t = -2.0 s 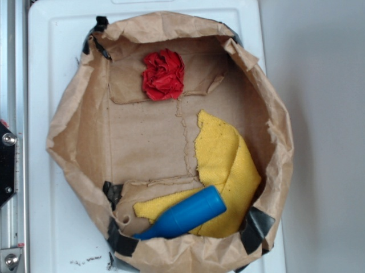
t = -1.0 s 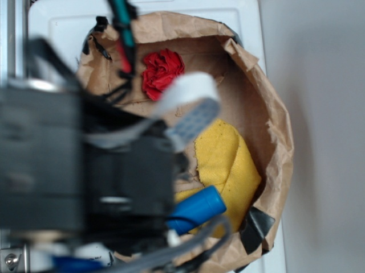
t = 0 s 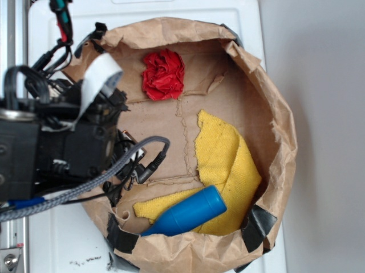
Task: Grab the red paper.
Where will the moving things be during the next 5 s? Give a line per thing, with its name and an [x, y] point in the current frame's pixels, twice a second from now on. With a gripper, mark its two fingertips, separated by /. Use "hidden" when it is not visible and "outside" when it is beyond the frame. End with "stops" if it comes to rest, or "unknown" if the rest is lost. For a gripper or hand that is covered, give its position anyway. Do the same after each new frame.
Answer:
black robot gripper: [124, 145]/[80, 102] [133, 145]/[88, 103] [175, 146]/[127, 104] [217, 148]/[166, 105] [214, 142]/[165, 97] [200, 111]/[154, 66] [194, 100]/[148, 57] [187, 100]/[142, 61] [182, 102]/[140, 66] [178, 107]/[138, 73] [176, 114]/[134, 80]

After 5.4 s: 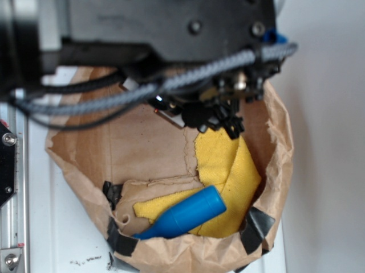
black robot gripper: [174, 119]/[131, 85] [186, 123]/[137, 85] [202, 122]/[145, 91] [209, 103]/[151, 82] [205, 85]/[148, 71] [198, 78]/[141, 71] [191, 76]/[137, 73] [186, 74]/[138, 77] [178, 75]/[146, 77] [174, 75]/[151, 77] [163, 91]/[140, 92]

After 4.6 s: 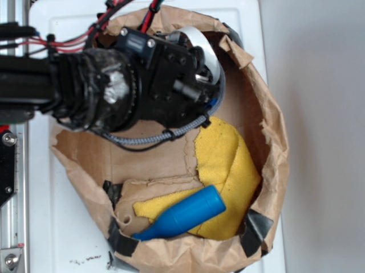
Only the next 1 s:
black robot gripper: [174, 75]/[151, 77] [160, 95]/[137, 96] [143, 122]/[120, 117]

